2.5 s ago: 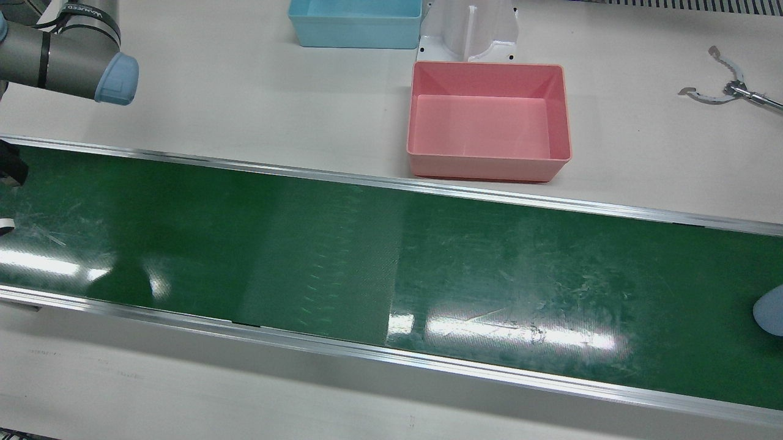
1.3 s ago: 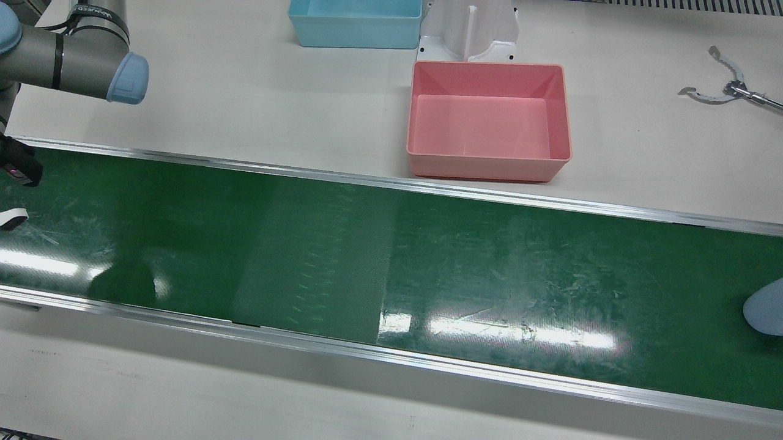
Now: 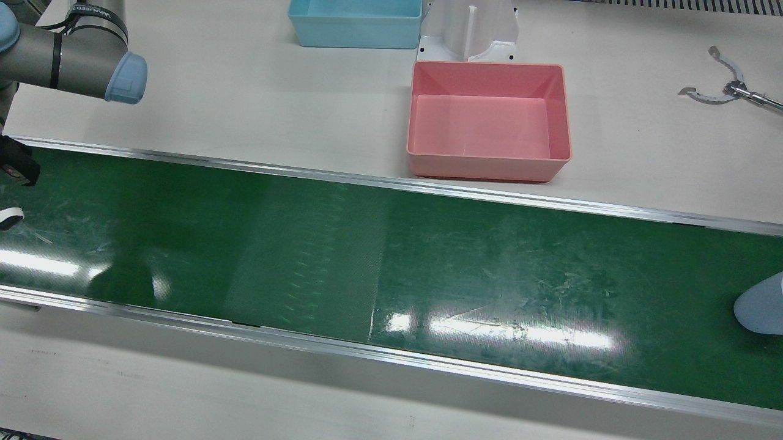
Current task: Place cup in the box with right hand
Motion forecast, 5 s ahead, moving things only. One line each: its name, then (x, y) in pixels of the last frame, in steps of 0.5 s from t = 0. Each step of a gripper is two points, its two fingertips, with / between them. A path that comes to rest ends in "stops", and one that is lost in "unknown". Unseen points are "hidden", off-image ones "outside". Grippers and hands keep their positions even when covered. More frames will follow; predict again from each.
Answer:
light blue plastic cup: (782, 299) (781, 299) (779, 298) (776, 298) (772, 297) (768, 296) (763, 295) (759, 295) (755, 294) (751, 294) (747, 293)

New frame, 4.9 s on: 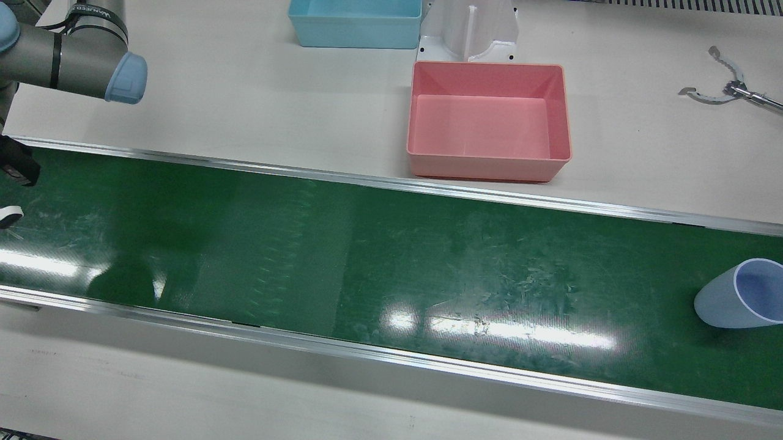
light blue plastic cup: (748, 293) (743, 293) (739, 292) (735, 292) (731, 291) (726, 290) (721, 289) (716, 288) (712, 288) (708, 288) (704, 287)

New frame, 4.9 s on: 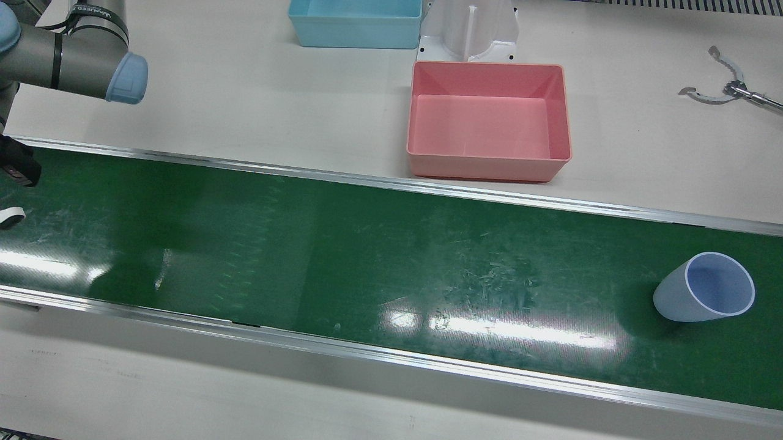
light blue plastic cup: (705, 287) (700, 287) (696, 286) (692, 286) (687, 285) (683, 285) (678, 284) (673, 284) (669, 283) (665, 283) (661, 282)

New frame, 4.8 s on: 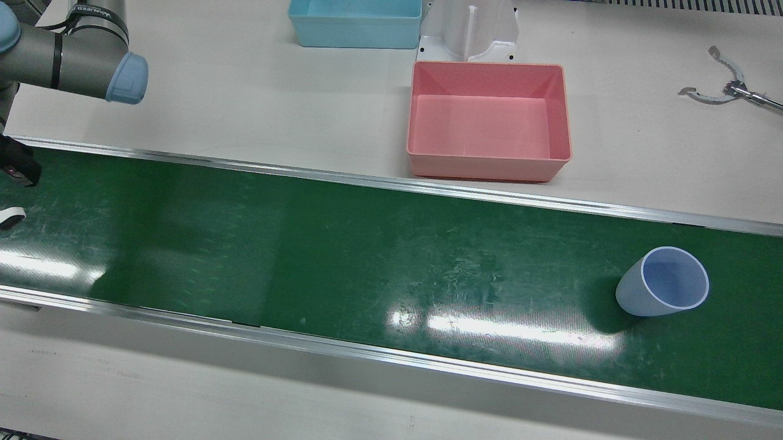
light blue plastic cup: (663, 282) (659, 282) (654, 281) (651, 280) (646, 280) (642, 279) (637, 278) (633, 277) (628, 277) (624, 276) (619, 276)

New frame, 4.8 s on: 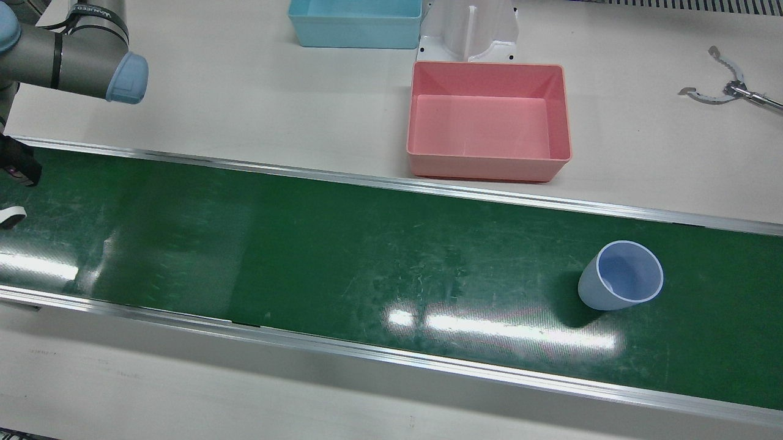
light blue plastic cup: (621, 276) (617, 275) (612, 275) (608, 274) (604, 273) (600, 272) (595, 272) (591, 272) (586, 271) (582, 270) (578, 269)
robot gripper: (24, 213)/(27, 178) (24, 213)/(27, 178) (24, 213)/(27, 178) (24, 213)/(27, 178) (24, 213)/(27, 178) (23, 211)/(25, 177) (14, 202)/(18, 169) (6, 193)/(11, 161) (1, 188)/(7, 156) outside outside

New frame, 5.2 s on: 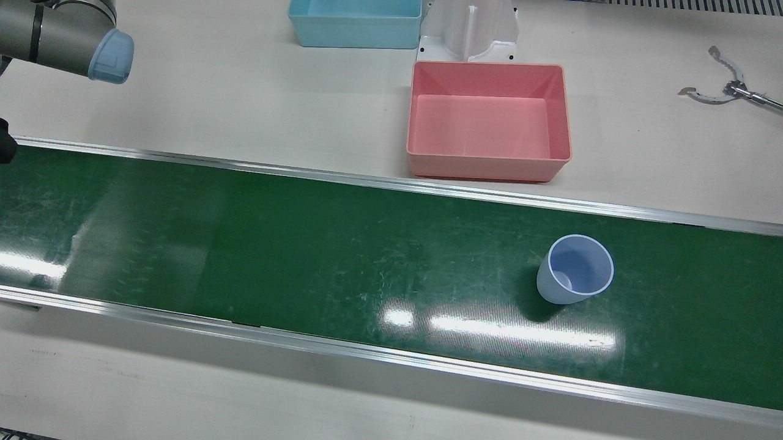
light blue plastic cup: (576, 269) (572, 268) (568, 268) (563, 267) (559, 266) (554, 266) (550, 266) (545, 265) (541, 265) (536, 264) (533, 263)

